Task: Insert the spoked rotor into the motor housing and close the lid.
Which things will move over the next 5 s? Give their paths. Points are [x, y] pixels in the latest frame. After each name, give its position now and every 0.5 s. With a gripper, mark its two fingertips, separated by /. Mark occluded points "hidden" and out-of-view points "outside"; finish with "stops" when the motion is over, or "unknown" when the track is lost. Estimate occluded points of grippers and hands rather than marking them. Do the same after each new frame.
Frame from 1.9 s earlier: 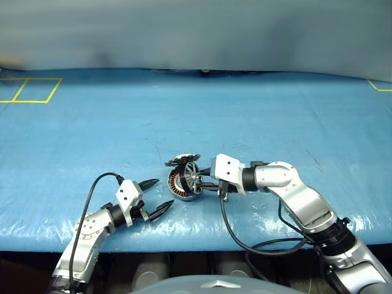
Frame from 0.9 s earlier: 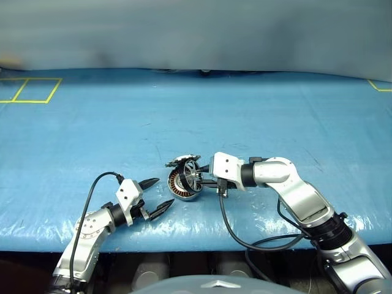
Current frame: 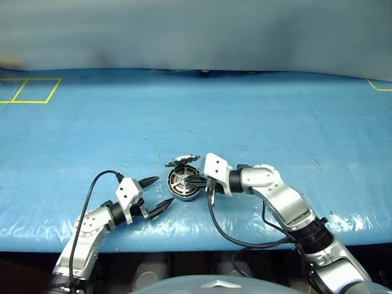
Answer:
round silver motor lid: [183, 160] [183, 160] [183, 160] [184, 172] [184, 180] stops
left gripper: [159, 177]/[174, 198] [159, 179]/[173, 200] [159, 178]/[173, 198] [158, 176]/[173, 197] [163, 181]/[178, 202] [161, 175]/[175, 195] [160, 173]/[174, 193] [160, 173]/[174, 193] [160, 176]/[175, 196] [161, 178]/[175, 198] [154, 167]/[169, 187]
right gripper: [184, 178]/[184, 180] [181, 179]/[181, 181] [200, 167]/[200, 168] [171, 164]/[171, 166] [172, 182]/[171, 184] [184, 167]/[178, 179] [183, 167]/[176, 185] [182, 166]/[175, 186] [182, 166]/[173, 185] stops

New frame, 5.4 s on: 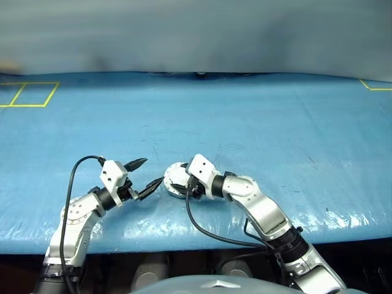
left gripper: [148, 159]/[164, 177] [149, 163]/[165, 180] [159, 175]/[164, 181] [163, 178]/[165, 180] [164, 178]/[166, 179] [164, 175]/[165, 176] [163, 176]/[164, 178] [158, 165]/[159, 166] [146, 150]/[147, 151] [160, 165]/[161, 167] [170, 176]/[171, 178]

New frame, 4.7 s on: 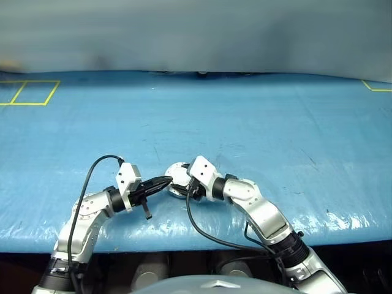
round silver motor housing: [182, 181] [183, 181] [185, 180] [187, 179] [187, 179] [186, 179] [184, 178] [210, 149] [198, 132] [184, 144] [174, 144]
round silver motor lid: [182, 178] [183, 178] [185, 176] [187, 175] [187, 175] [186, 175] [184, 175] [209, 146] [198, 129] [184, 142] [174, 142]
left gripper: [172, 177]/[173, 179] [169, 175]/[170, 177] [173, 176]/[175, 178] [175, 174]/[176, 176] [175, 174]/[176, 176] [174, 174]/[175, 176] [172, 175]/[173, 176] [183, 153]/[190, 154] [183, 144]/[185, 139] [184, 148]/[190, 138] [179, 146]/[184, 137]
right gripper: [181, 165]/[171, 185] [183, 165]/[172, 184] [185, 164]/[174, 182] [189, 164]/[174, 187] [204, 177]/[199, 177] [199, 181]/[195, 174] [199, 180]/[196, 174] [222, 156]/[222, 147] [213, 141]/[213, 131] [199, 151]/[198, 142] [200, 150]/[197, 142]

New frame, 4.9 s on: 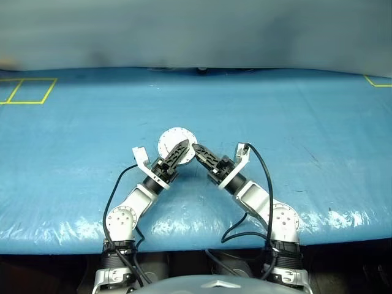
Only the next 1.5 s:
round silver motor housing: [178, 147] [159, 134] [148, 134] [143, 138]
round silver motor lid: [178, 145] [159, 132] [148, 131] [143, 135]
left gripper: [183, 149]/[188, 140] [164, 134]/[165, 125] [156, 132]/[156, 123] [123, 140]/[111, 126]
right gripper: [195, 153]/[192, 144] [219, 140]/[218, 133] stops

